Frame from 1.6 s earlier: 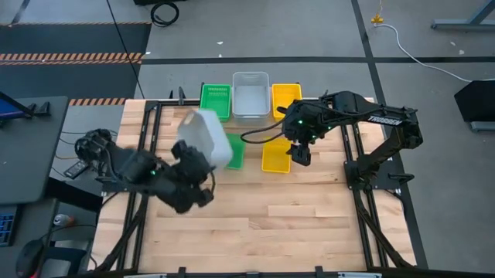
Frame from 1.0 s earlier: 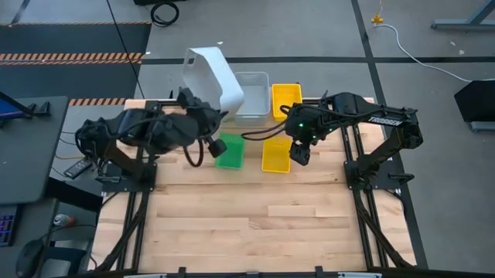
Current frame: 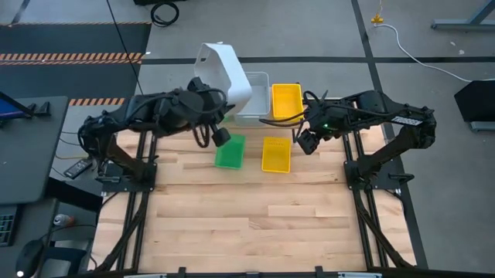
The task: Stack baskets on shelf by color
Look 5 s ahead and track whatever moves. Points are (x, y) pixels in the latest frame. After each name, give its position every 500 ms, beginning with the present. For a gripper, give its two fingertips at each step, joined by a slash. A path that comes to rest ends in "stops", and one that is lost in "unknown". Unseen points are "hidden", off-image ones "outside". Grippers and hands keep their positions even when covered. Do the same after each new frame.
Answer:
white translucent basket: (222, 80) (236, 78) (247, 77) (247, 81) (245, 86) (245, 83) (246, 84) (249, 90) stops
robot's left gripper: (234, 104)/(234, 104) (250, 104)/(250, 104) (248, 104)/(248, 104) (249, 105)/(249, 106) (249, 107)/(249, 109) (249, 106)/(249, 108) (248, 101)/(248, 106) (245, 98)/(245, 106) (237, 106)/(239, 113) (228, 102)/(229, 111) (227, 110)/(227, 118)
robot's right gripper: (299, 139)/(309, 131) (304, 139)/(313, 130) (312, 136)/(321, 128) (313, 133)/(322, 124) stops

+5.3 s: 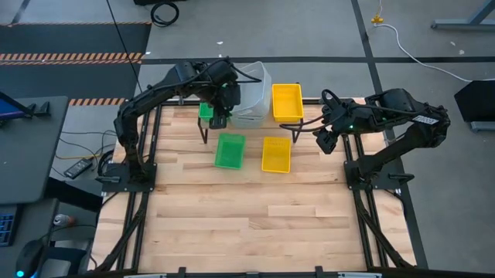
white translucent basket: (250, 90) (250, 90) (250, 90) (248, 84) (246, 77) (245, 83) (247, 92) stops
robot's left gripper: (232, 107)/(232, 115) (233, 109)/(232, 116) (234, 114)/(234, 115) (233, 109)/(233, 109) (228, 103)/(228, 104) (225, 107)/(225, 108) (226, 105)/(226, 107) (228, 104)/(228, 107) (234, 115)/(234, 119) (235, 112)/(235, 117) (245, 109)/(245, 114)

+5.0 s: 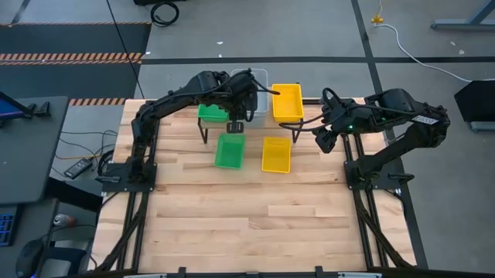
robot's left gripper: (245, 109)/(245, 114) (245, 107)/(245, 110) (244, 106)/(244, 110) (237, 107)/(237, 111) (238, 110)/(239, 114) (239, 108)/(239, 112) (234, 125)/(234, 130) (230, 151)/(229, 156) (226, 163)/(225, 168) stops
robot's right gripper: (313, 133)/(322, 123) (313, 133)/(322, 123) (313, 133)/(322, 123) (313, 134)/(322, 124) (313, 134)/(322, 124) (313, 134)/(322, 124) (301, 134)/(309, 123) (290, 167)/(295, 154) (292, 173)/(298, 162) (305, 174)/(312, 163) (314, 173)/(322, 163)

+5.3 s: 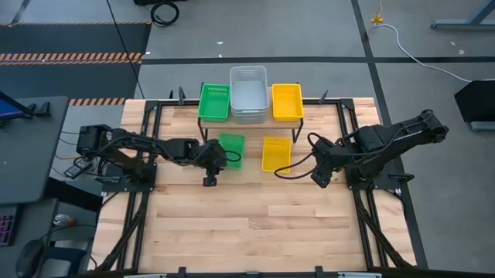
green basket: (230, 151) (233, 159) (236, 168) (222, 152) (209, 133) (205, 100) (207, 89) (211, 90) (214, 100) stops
robot's left gripper: (224, 164)/(224, 169) (222, 170)/(223, 171) (228, 177)/(228, 178) (224, 167)/(224, 167) (202, 149)/(202, 150) (198, 117)/(198, 118) (201, 98)/(201, 98) (201, 103)/(201, 103) (206, 108)/(206, 108) stops
robot's right gripper: (314, 173)/(322, 163) (313, 170)/(321, 160) (313, 169)/(320, 159) (310, 168)/(318, 158) (303, 169)/(309, 157) stops

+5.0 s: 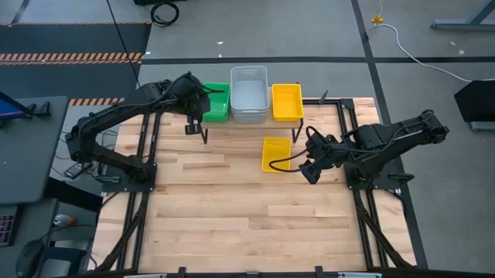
yellow basket: (276, 154) (276, 154) (276, 155) (276, 156) (277, 157) (280, 146) (287, 116) (293, 89) (288, 94) (288, 97) (288, 98)
robot's left gripper: (206, 109)/(206, 112) (207, 109)/(208, 114) (202, 99)/(205, 105) (191, 105)/(193, 110) (195, 116)/(197, 121) (196, 113)/(198, 118) stops
robot's right gripper: (300, 167)/(307, 157) (299, 166)/(306, 157) (284, 175)/(288, 162) (273, 173)/(274, 162) (274, 182)/(275, 172) (280, 177)/(280, 176) (289, 147)/(289, 146) (296, 110)/(296, 110) (289, 112)/(289, 111) stops

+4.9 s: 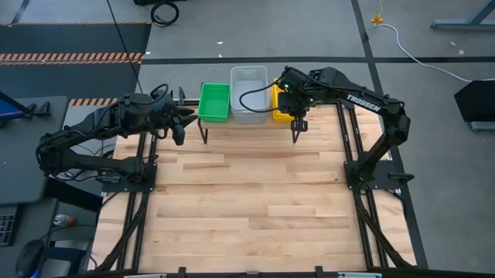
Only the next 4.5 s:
robot's left gripper: (195, 111)/(198, 116) (195, 111)/(198, 116) (196, 110)/(199, 115) (206, 110)/(207, 116) (185, 122)/(185, 123) (180, 128)/(180, 128) (185, 139)/(185, 139) (185, 145)/(185, 145) (186, 156)/(186, 156) (190, 150)/(190, 150)
robot's right gripper: (289, 114)/(289, 113) (289, 115)/(289, 111) (297, 114)/(299, 109) (304, 114)/(305, 110) (314, 124)/(314, 124) (323, 124)/(323, 124) (314, 131)/(314, 131) (312, 131)/(312, 131) (308, 146)/(308, 146) (306, 153)/(306, 153)

